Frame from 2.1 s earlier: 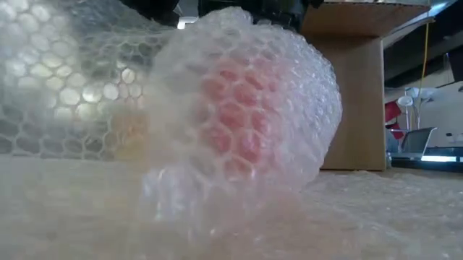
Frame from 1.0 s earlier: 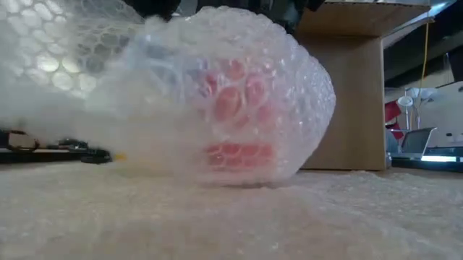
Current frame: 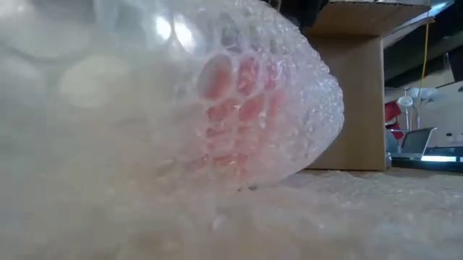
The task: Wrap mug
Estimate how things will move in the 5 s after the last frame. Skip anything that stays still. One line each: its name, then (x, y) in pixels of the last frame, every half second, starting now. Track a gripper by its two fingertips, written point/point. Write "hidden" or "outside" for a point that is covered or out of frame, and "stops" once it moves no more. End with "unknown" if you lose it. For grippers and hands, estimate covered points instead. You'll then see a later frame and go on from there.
red plastic cup: (242, 114) (263, 117) (285, 119) (282, 121) (280, 121) (281, 121) (283, 121) (285, 119) (287, 118) (282, 116) (279, 115)
bubble wrap sheet: (159, 116) (175, 131) (190, 147) (199, 152) (188, 130) (192, 140) (198, 148) (209, 150) (221, 152) (224, 149) (227, 150)
left gripper: (93, 25)/(83, 29) (156, 67)/(147, 74) (219, 110)/(211, 119) (203, 58)/(197, 65) outside outside (179, 107)/(169, 119) (152, 64)/(144, 74) (126, 20)/(119, 29) outside (114, 22)/(106, 32)
right gripper: (257, 58)/(266, 59) (273, 66)/(282, 68) (289, 75)/(299, 77) (289, 75)/(299, 77) (289, 77)/(298, 79) (290, 76)/(299, 78) (291, 76)/(301, 78) (293, 75)/(303, 77) (295, 74)/(305, 76) (292, 71)/(301, 73) (289, 70)/(298, 72)

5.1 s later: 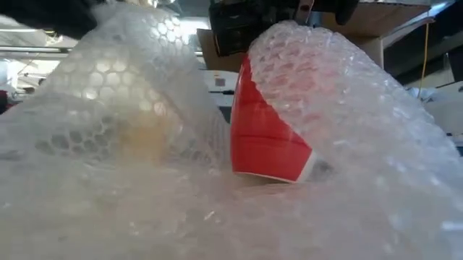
red plastic cup: (279, 115) (279, 115) (301, 123) (301, 123) (300, 122) (289, 122) (283, 123) stops
bubble wrap sheet: (228, 150) (235, 159) (221, 170) (225, 168) (233, 168) (239, 165) stops
left gripper: (114, 22)/(106, 32) outside outside outside (107, 14)/(103, 39) (105, 21)/(99, 46) (99, 40)/(92, 66) (96, 50)/(89, 76) (96, 50)/(89, 76) (32, 39)/(59, 61) (40, 126)/(27, 140)
right gripper: (288, 70)/(297, 72) (288, 70)/(297, 72) (318, 87)/(328, 87) (320, 87)/(329, 87) (315, 84)/(326, 84) (293, 76)/(309, 76) (282, 70)/(302, 70) (282, 66)/(303, 66) (280, 58)/(301, 58) (265, 50)/(281, 47) (238, 24)/(255, 17)

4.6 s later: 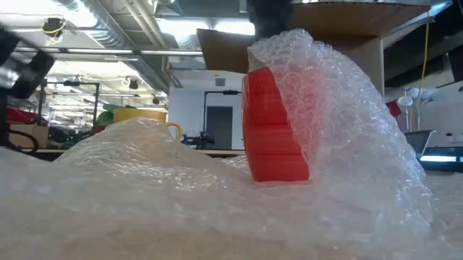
bubble wrap sheet: (239, 162) (239, 162) (213, 148) (237, 117) (260, 85) (279, 87) (293, 92) (294, 95) (293, 97) (292, 100) (290, 103)
left gripper: (19, 37)/(54, 58) (45, 148)/(20, 160) (90, 90)/(82, 98) (125, 67)/(120, 74) (161, 43)/(158, 51) (203, 19)/(199, 27) (243, 0)/(240, 5) (250, 13)/(247, 19) (260, 25)/(257, 33) (266, 34)/(262, 43) (269, 40)/(264, 50)
right gripper: (262, 48)/(277, 45) (232, 17)/(249, 10) (239, 22)/(253, 13) (242, 21)/(256, 12) (245, 20)/(259, 12) (266, 20)/(281, 13) outside outside outside outside outside

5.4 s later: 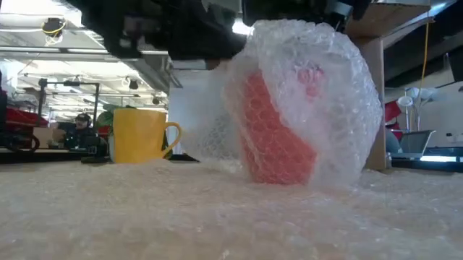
bubble wrap sheet: (288, 106) (287, 106) (289, 100) (289, 99) (290, 99) (293, 99) (293, 97) (293, 98) (292, 100) (294, 96) (294, 96)
left gripper: (272, 45)/(266, 56) outside (264, 52)/(255, 74) (268, 53)/(260, 70) (271, 55)/(264, 66) (271, 57)/(264, 68) stops
right gripper: (286, 58)/(307, 58) (286, 61)/(307, 61) (284, 48)/(305, 48) (285, 45)/(307, 45) (288, 41)/(309, 41) (300, 29)/(320, 31) (299, 21)/(318, 22) (297, 25)/(317, 27) (289, 43)/(309, 45) (297, 20)/(316, 22) (289, 20)/(307, 22)

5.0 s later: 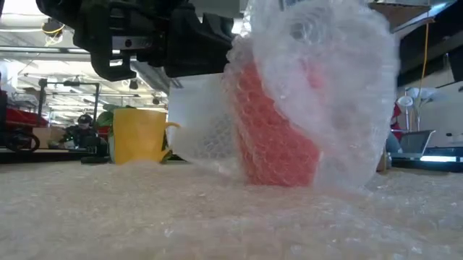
bubble wrap sheet: (294, 96) (294, 96) (293, 96) (293, 96) (293, 95) (293, 95) (293, 98) (292, 96) (292, 96) (290, 99) (286, 107)
right gripper: (289, 20)/(307, 22) (289, 22)/(307, 24) (288, 24)/(306, 26) (287, 21)/(305, 23) (286, 17)/(304, 19) (285, 24)/(303, 25) (278, 39)/(296, 40) (281, 30)/(298, 32) (282, 24)/(300, 25) (284, 29)/(299, 31) (278, 51)/(292, 55)

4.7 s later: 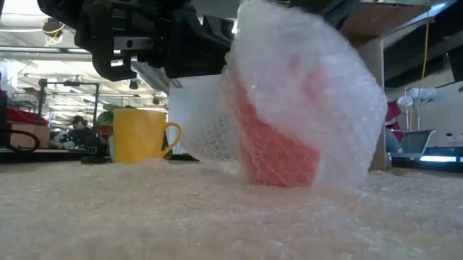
red plastic cup: (280, 122) (281, 123) (281, 124) (275, 123) (272, 123) (275, 122) (275, 122) (275, 122) (275, 122) (274, 122) (271, 121)
bubble wrap sheet: (289, 100) (286, 109) (284, 112) (277, 110) (276, 109) (278, 108) (279, 108) (279, 111) (275, 113) (272, 114) (271, 114)
left gripper: (269, 59)/(262, 71) (269, 59)/(262, 71) (269, 50)/(262, 61) (269, 21)/(263, 32) (265, 45)/(258, 57) (265, 54)/(258, 65) (265, 56)/(258, 68) (265, 57)/(258, 69) (265, 59)/(258, 70) (264, 60)/(257, 71) (256, 60)/(248, 73)
right gripper: (285, 32)/(299, 35) (279, 60)/(292, 63) (280, 77)/(293, 78) (278, 73)/(290, 74) (275, 70)/(287, 71) (266, 57)/(278, 58) (258, 44)/(270, 47) (263, 56)/(274, 59) (265, 66)/(277, 68) (267, 74)/(279, 76) (267, 79)/(278, 81)

